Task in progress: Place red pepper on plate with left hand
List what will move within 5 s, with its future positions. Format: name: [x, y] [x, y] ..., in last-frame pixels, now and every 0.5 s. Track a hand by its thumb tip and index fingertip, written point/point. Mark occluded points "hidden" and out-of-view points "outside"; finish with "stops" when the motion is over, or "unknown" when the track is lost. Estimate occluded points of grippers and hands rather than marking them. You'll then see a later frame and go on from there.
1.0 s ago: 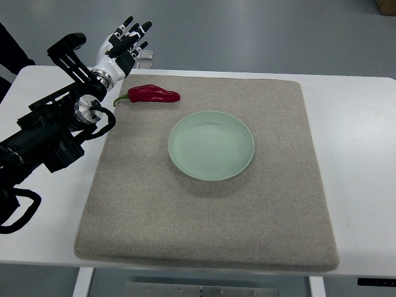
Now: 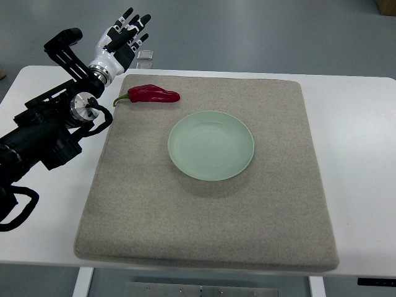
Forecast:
red pepper: [151, 94] [151, 94] [151, 94] [151, 94] [151, 94] [151, 94] [151, 95] [151, 98] [147, 105] [148, 103] [169, 103]
black and white robot hand: [148, 17]/[131, 9] [159, 43]/[147, 20] [170, 68]/[163, 31] [160, 99]/[163, 58] [152, 106]/[161, 65] [151, 111]/[163, 72] [153, 115]/[165, 80] [153, 116]/[165, 88] [153, 109]/[161, 97] [156, 102]/[162, 94] [177, 102]/[183, 95]

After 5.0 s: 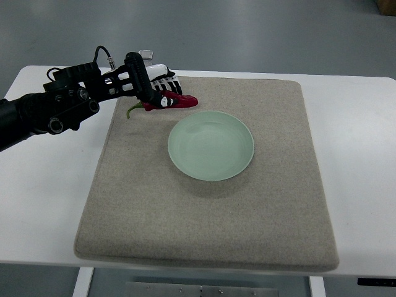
red pepper: [167, 103] [200, 119] [211, 127] [210, 129] stops
black and white robot hand: [175, 101]/[181, 94] [208, 120]/[215, 112] [213, 123]/[220, 111] [195, 110]/[202, 87] [176, 98]/[183, 64] [162, 76]/[164, 39] [154, 40]/[144, 15] [148, 17]/[129, 0] [143, 10]/[123, 0] [141, 6]/[120, 0] [142, 5]/[121, 0]

